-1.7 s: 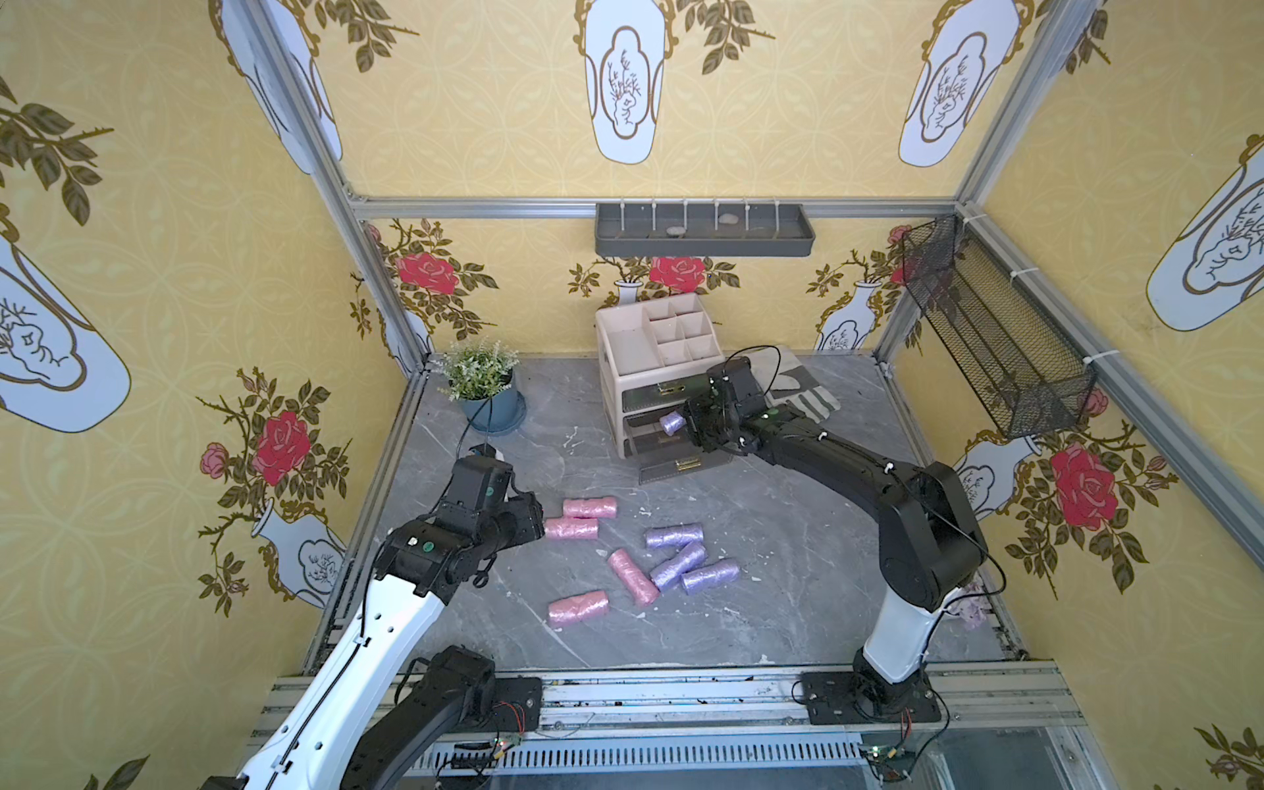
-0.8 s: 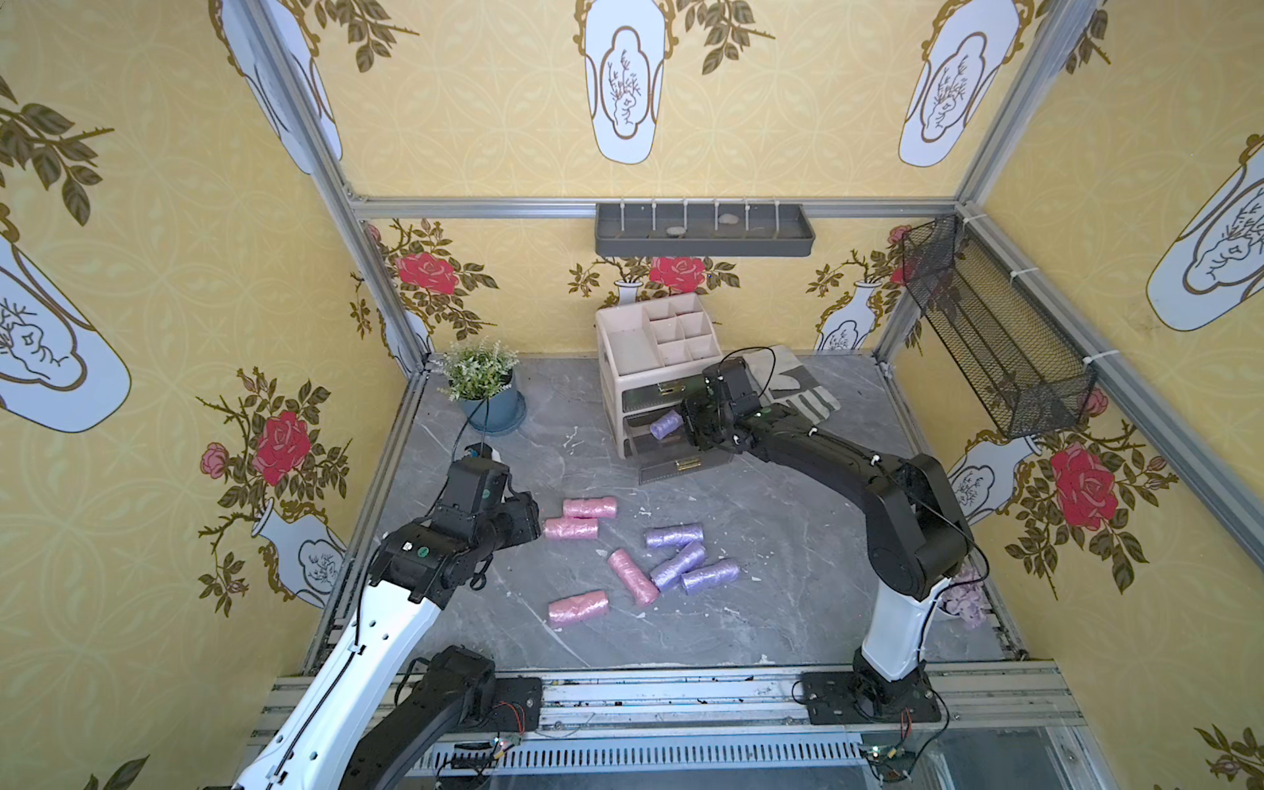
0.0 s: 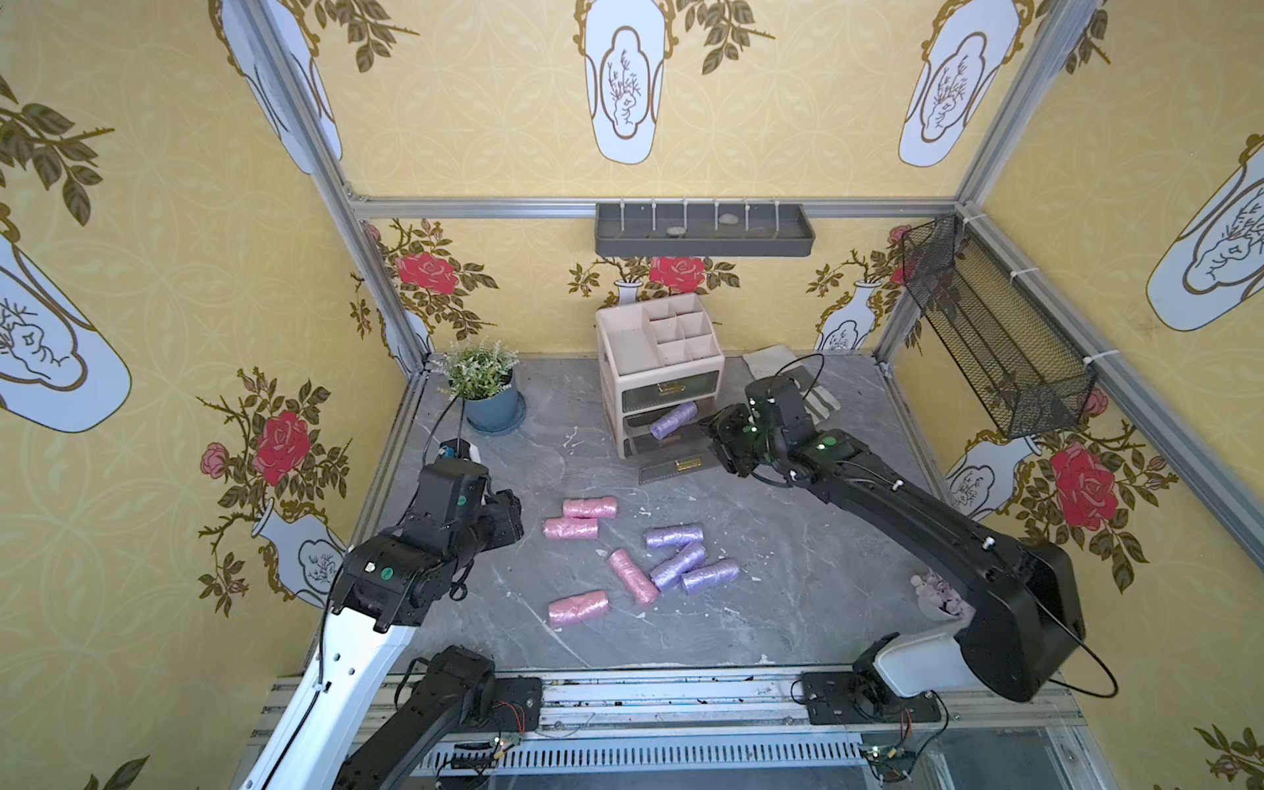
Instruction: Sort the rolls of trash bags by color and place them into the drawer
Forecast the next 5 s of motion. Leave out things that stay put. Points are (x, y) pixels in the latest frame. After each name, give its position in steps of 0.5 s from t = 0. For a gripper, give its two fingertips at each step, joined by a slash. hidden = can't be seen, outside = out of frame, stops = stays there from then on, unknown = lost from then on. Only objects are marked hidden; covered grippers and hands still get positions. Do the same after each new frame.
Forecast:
robot's left gripper: (486, 512)/(519, 503) (564, 527)/(586, 528) (671, 540)/(689, 551) (716, 573)/(732, 591) (708, 570)/(724, 593) (701, 570)/(716, 592) (702, 573)/(713, 591) (705, 575)/(709, 582) (673, 474)/(678, 482) (682, 436)/(686, 443) (685, 425)/(689, 431)
robot's right gripper: (698, 423)/(709, 443) (771, 481)/(786, 502) (809, 492)/(822, 517) (829, 495)/(839, 520) stops

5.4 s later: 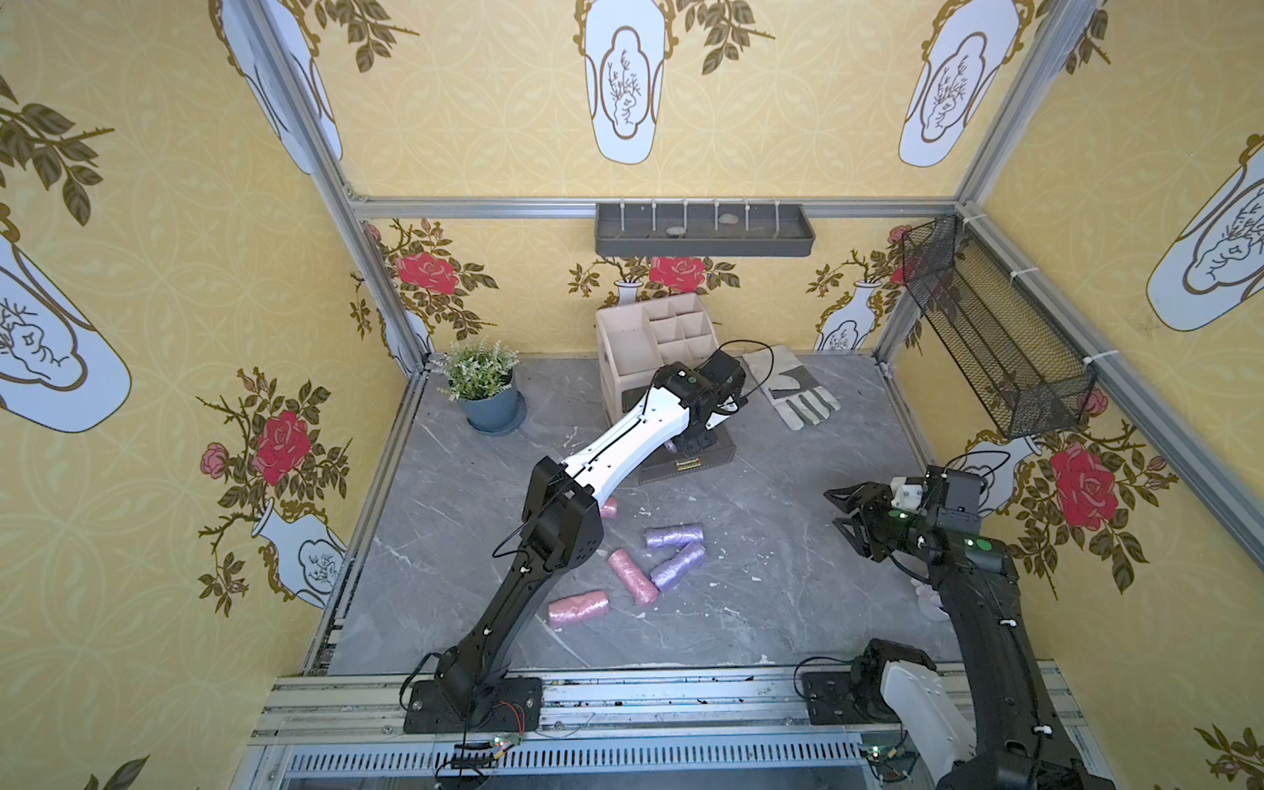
purple trash bag roll: (677, 565) (677, 565) (677, 565) (677, 565) (677, 565) (677, 565) (677, 565) (677, 565) (682, 564) (736, 523) (760, 439)
robot's left gripper: (681, 431)/(686, 440) (681, 419)/(690, 434) (692, 384)/(705, 401) (594, 419)/(619, 437) (507, 487)/(543, 493) stops
robot's right gripper: (826, 493)/(833, 518) (825, 493)/(833, 518) (831, 481)/(839, 507) (802, 487)/(814, 511) (704, 535)/(723, 556) (689, 537)/(701, 562) (678, 545)/(689, 569) (669, 554)/(679, 578) (674, 560)/(680, 575) (728, 532)/(732, 544) (776, 424)/(780, 436)

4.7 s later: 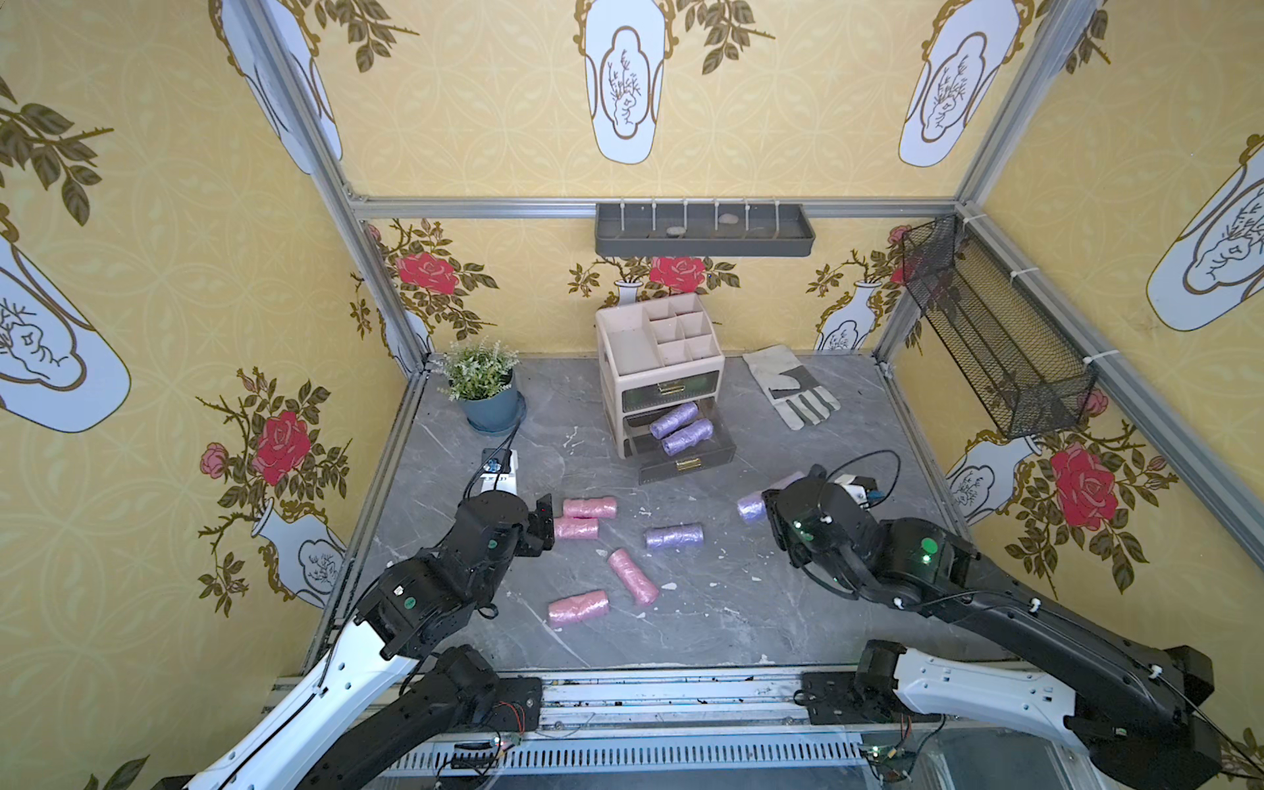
purple trash bag roll: (770, 496) (745, 418) (698, 414) (693, 437) stops
robot's left gripper: (502, 496)/(550, 498) (499, 493)/(547, 494) (497, 492)/(546, 494) (497, 492)/(546, 494) (496, 492)/(545, 494) (494, 492)/(543, 493) (494, 492)/(543, 493) (493, 492)/(542, 493) (492, 492)/(541, 493) (492, 492)/(542, 493) (498, 470)/(543, 471)
robot's right gripper: (765, 493)/(769, 505) (732, 402)/(736, 413) (689, 405)/(695, 415) (690, 427)/(696, 436) (689, 430)/(696, 441) (690, 433)/(698, 445) (691, 430)/(701, 445) (693, 418)/(707, 437) (692, 415)/(707, 434) (691, 426)/(706, 443) (713, 417)/(728, 435)

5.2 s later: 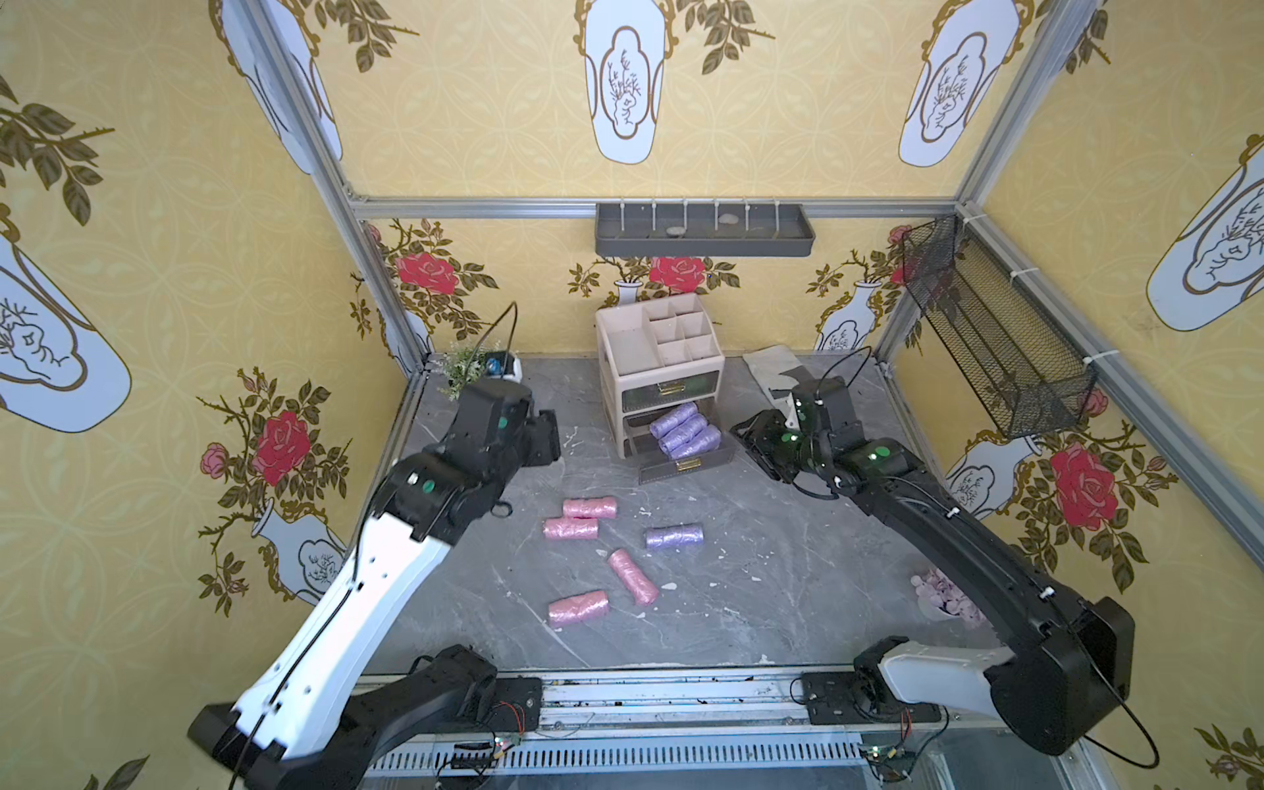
translucent drawer with gold handle: (679, 442) (679, 442) (679, 442) (679, 442) (679, 442) (678, 444) (676, 448) (674, 433) (671, 413) (669, 405) (668, 401)
robot's left gripper: (512, 422)/(555, 419) (577, 346)/(611, 345) (587, 347)/(615, 345) (597, 348)/(618, 345) (604, 345)/(617, 343) (607, 345)/(612, 344) (611, 344)/(614, 344) (611, 344)/(614, 344) (612, 345)/(615, 344) stops
robot's right gripper: (730, 431)/(744, 448) (749, 458)/(765, 474) (753, 475)/(770, 490) (748, 482)/(765, 496) (728, 493)/(740, 507) (720, 491)/(730, 504) (708, 480)/(715, 489) (696, 455)/(702, 464) (686, 430)/(693, 439) (679, 412)/(685, 422) (684, 426)/(693, 442)

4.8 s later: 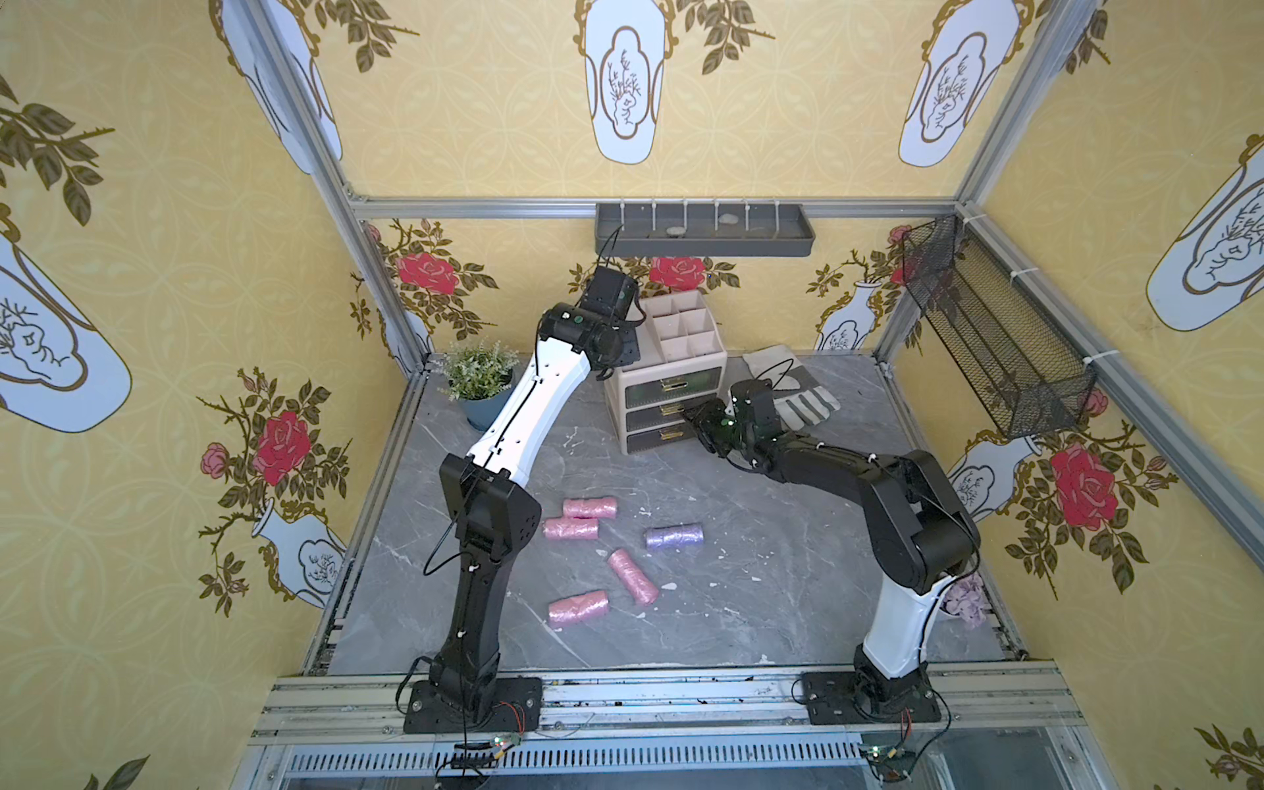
translucent drawer with gold handle: (668, 425) (668, 425) (668, 425) (667, 425) (664, 426) (664, 423) (664, 423) (664, 425) (666, 435) (669, 446) (671, 454)
robot's right gripper: (682, 412)/(690, 424) (677, 452)/(686, 468) (673, 443)/(675, 456) (676, 436)/(677, 447) (677, 429)/(677, 441) (676, 426)/(676, 436) (675, 424)/(674, 430) (676, 430)/(676, 433) (676, 446)/(676, 449) (681, 463)/(681, 466) (685, 470)/(685, 474)

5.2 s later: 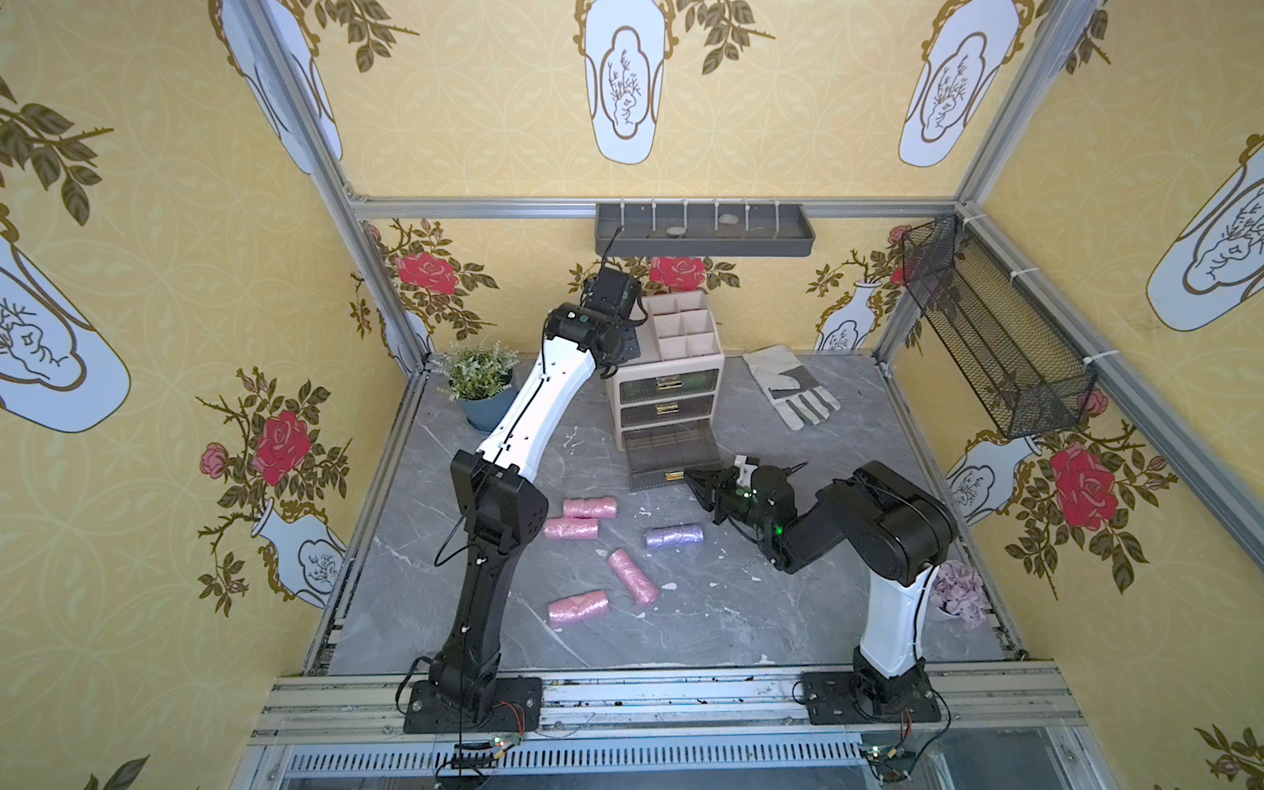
translucent drawer with gold handle: (671, 456) (675, 458) (675, 458) (674, 452) (673, 441) (670, 429) stops
robot's right gripper: (685, 473)/(685, 477) (689, 479)/(689, 482) (689, 479)/(689, 482) (686, 479)/(686, 482) (686, 457)/(686, 461) (682, 434)/(683, 437) (684, 424)/(686, 439) (676, 413)/(677, 426) (673, 402)/(674, 413) (678, 401)/(678, 408) (681, 400)/(681, 404)

